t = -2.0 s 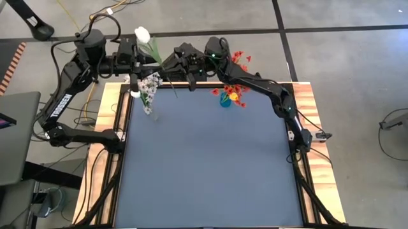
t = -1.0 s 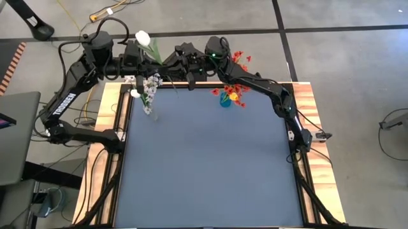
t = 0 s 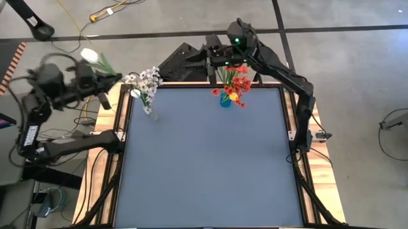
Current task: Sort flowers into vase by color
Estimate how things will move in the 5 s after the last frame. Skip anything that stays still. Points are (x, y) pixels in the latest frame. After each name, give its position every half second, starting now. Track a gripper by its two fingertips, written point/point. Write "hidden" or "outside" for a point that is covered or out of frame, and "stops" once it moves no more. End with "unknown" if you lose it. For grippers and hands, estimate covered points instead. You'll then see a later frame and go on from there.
white tulip with green stem: (110, 73) (128, 96) (118, 89) (116, 81) (121, 83) (119, 84) (124, 87) (133, 90) (138, 97) (139, 101) (141, 101)
robot's left gripper: (123, 75)/(123, 75) (138, 99)/(138, 99) (129, 95)/(129, 95) (124, 81)/(124, 81) (129, 84)/(129, 84) (129, 85)/(129, 85) (132, 87)/(132, 87) (138, 90)/(138, 90) (143, 99)/(143, 99) (144, 102)/(145, 103) (141, 100)/(145, 103)
robot's right gripper: (185, 67)/(185, 60) (196, 83)/(197, 80) (206, 97)/(206, 93) (213, 101)/(212, 97) stops

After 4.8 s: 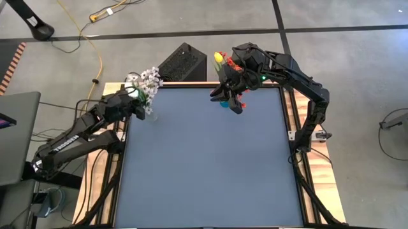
robot's left gripper: (142, 100)/(145, 102) (143, 108)/(146, 112) (145, 123)/(145, 126) (163, 123)/(160, 128) (176, 130)/(174, 136) (163, 126)/(162, 132) (156, 129)/(155, 133) (156, 136)/(156, 136) (157, 135)/(157, 135) (160, 133)/(160, 133) (160, 133)/(160, 133)
robot's right gripper: (212, 101)/(212, 97) (212, 104)/(212, 99) (220, 120)/(219, 116) (219, 131)/(218, 126) (212, 138)/(211, 134) (228, 130)/(228, 130) (236, 130)/(236, 130) (239, 127)/(239, 127) (245, 129)/(245, 128) (247, 128)/(247, 128) (248, 127)/(249, 126)

